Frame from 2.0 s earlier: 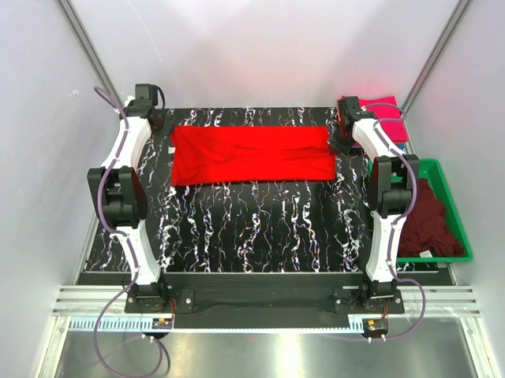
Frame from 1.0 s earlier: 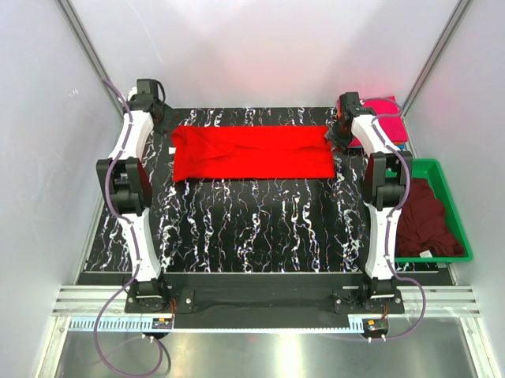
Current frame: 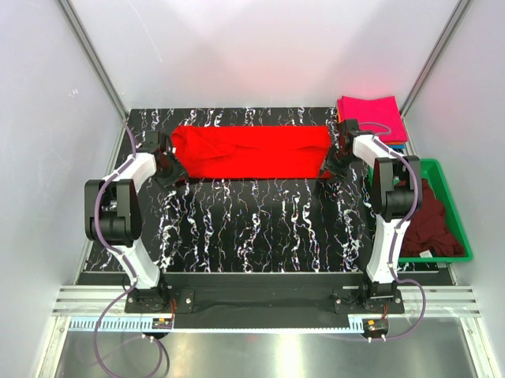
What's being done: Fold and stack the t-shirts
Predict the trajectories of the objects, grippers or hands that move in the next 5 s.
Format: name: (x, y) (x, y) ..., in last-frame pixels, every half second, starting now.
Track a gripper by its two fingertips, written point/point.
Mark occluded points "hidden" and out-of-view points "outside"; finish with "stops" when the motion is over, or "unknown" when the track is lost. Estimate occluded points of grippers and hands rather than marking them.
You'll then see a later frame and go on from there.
red t-shirt: (252, 152) (252, 152) (252, 152) (252, 152) (252, 152) (253, 155) (255, 157) (256, 161) (256, 168) stops
robot's left gripper: (175, 189)/(186, 180) (163, 185)/(171, 179) (167, 184)/(178, 179) (173, 180)/(176, 179) (163, 188)/(171, 186) (159, 187)/(168, 183) (172, 188)/(183, 183) (174, 178)/(174, 178) (160, 192)/(169, 189) (188, 158)/(196, 154) (193, 167)/(200, 163)
robot's right gripper: (318, 177)/(327, 183) (321, 175)/(330, 181) (324, 174)/(332, 180) (331, 176)/(331, 176) (332, 178)/(332, 178) (333, 183)/(333, 183) (334, 187)/(334, 187) (335, 193)/(335, 193) (334, 206)/(336, 207) (332, 191)/(348, 202) (333, 183)/(350, 194)

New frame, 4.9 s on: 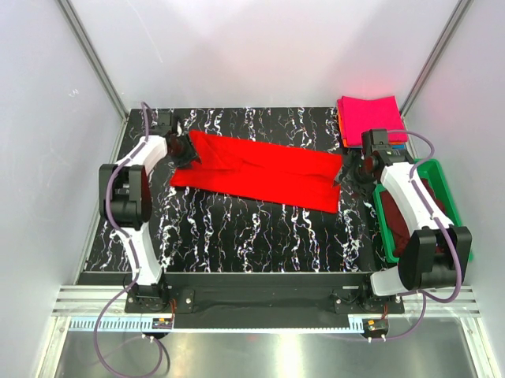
robot's left gripper: (193, 167)/(201, 163) (193, 163)/(199, 159) (194, 167)/(198, 164) (194, 166)/(198, 164) (197, 166)/(197, 166) (208, 157)/(208, 157) (225, 137)/(225, 137) (232, 133)/(236, 129) (200, 156)/(207, 152) (172, 192)/(177, 188) (159, 172)/(164, 168)
robot's right gripper: (333, 185)/(350, 196) (333, 183)/(350, 194) (333, 180)/(350, 192) (332, 178)/(350, 190) (333, 177)/(350, 189) (332, 177)/(350, 190) (332, 177)/(349, 189) (331, 173)/(349, 186) (320, 174)/(337, 185) (320, 206)/(330, 212) (317, 199)/(328, 206)

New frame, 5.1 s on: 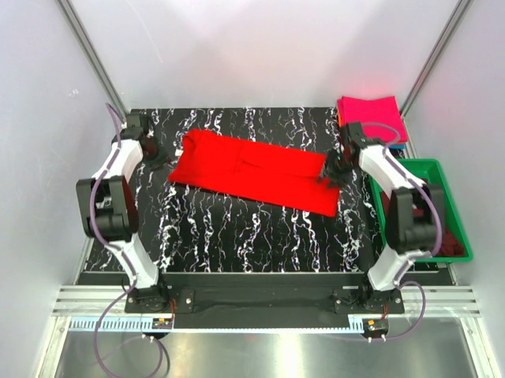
red t-shirt: (255, 172) (255, 172) (251, 182) (249, 190) (249, 189) (251, 185) (248, 180) stops
robot's left gripper: (165, 168)/(171, 164) (186, 171)/(191, 167) (174, 152)/(180, 149) (164, 162)/(173, 158) (170, 178)/(179, 173) (180, 155)/(180, 155) (175, 144)/(183, 135) (203, 195)/(213, 188) (231, 236)/(242, 228) (243, 244)/(254, 236) (247, 255)/(258, 245)
robot's right gripper: (317, 183)/(326, 188) (325, 178)/(327, 179) (316, 206)/(319, 207) (307, 205)/(313, 208) (319, 226)/(323, 227) (309, 203)/(320, 207) (301, 189)/(317, 195) (304, 198)/(318, 204) (307, 216)/(311, 218) (308, 222)/(318, 228) (313, 227)/(316, 229)

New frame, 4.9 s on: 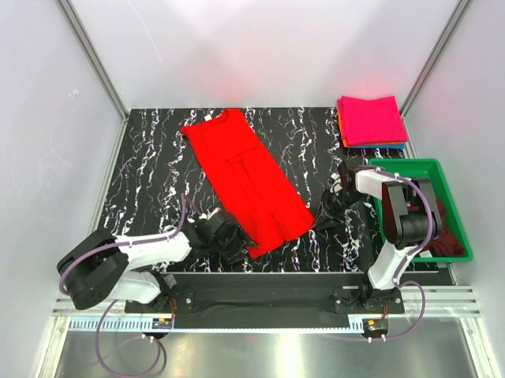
red t-shirt: (246, 182) (246, 182) (246, 182) (246, 182) (247, 183) (248, 184) (250, 185) (252, 180) (249, 170) (246, 164) (244, 161)
robot's left gripper: (246, 256)/(257, 246) (255, 258)/(265, 248) (248, 263)/(258, 251) (252, 261)/(260, 250) (252, 260)/(258, 252) (253, 257)/(253, 257) (248, 258)/(248, 258) (258, 251)/(258, 251) (241, 219)/(241, 219) (227, 195)/(227, 195) (219, 187)/(219, 187)
robot's right gripper: (313, 227)/(317, 229) (310, 223)/(317, 228) (311, 221)/(320, 227) (314, 222)/(317, 224) (316, 223)/(316, 223) (317, 223)/(317, 223) (324, 226)/(324, 226) (326, 208)/(326, 208) (310, 183)/(310, 183) (294, 155)/(294, 155) (282, 147)/(282, 147)

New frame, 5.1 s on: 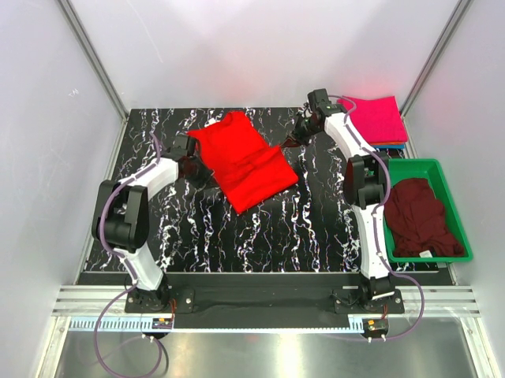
red t-shirt: (243, 161) (242, 160) (242, 160) (241, 159) (241, 159) (241, 159) (241, 159) (240, 161) (232, 179) stops
robot's left gripper: (218, 185)/(218, 185) (215, 183)/(215, 182) (211, 167)/(212, 166) (209, 182)/(215, 178) (230, 201)/(237, 197) (214, 214)/(223, 206) (228, 213)/(238, 203) (233, 209)/(233, 209) (203, 235)/(206, 232) (193, 201)/(202, 194) (195, 194)/(201, 191)
robot's right gripper: (280, 147)/(280, 147) (274, 145)/(274, 146) (269, 137)/(272, 140) (274, 149)/(281, 156) (292, 175)/(300, 181) (292, 185)/(301, 193) (289, 164)/(299, 171) (293, 184)/(303, 191) (285, 204)/(292, 208) (269, 176)/(276, 180) (268, 177)/(275, 181)

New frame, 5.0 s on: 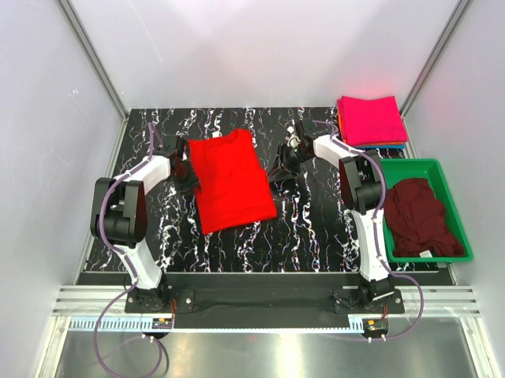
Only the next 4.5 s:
robot's left gripper: (195, 194)/(201, 191) (195, 192)/(195, 192) (192, 195)/(192, 195) (182, 191)/(189, 187) (210, 232)/(215, 228) (198, 238)/(207, 231) (196, 236)/(206, 228) (203, 234)/(207, 231) (204, 235)/(204, 235) (201, 229)/(201, 229)
robot's right gripper: (268, 177)/(275, 181) (266, 176)/(272, 179) (265, 176)/(271, 180) (267, 186)/(268, 187) (257, 217)/(258, 218) (263, 221)/(268, 223) (264, 218)/(277, 223) (266, 220)/(272, 222) (273, 223)/(273, 223) (278, 216)/(278, 216)

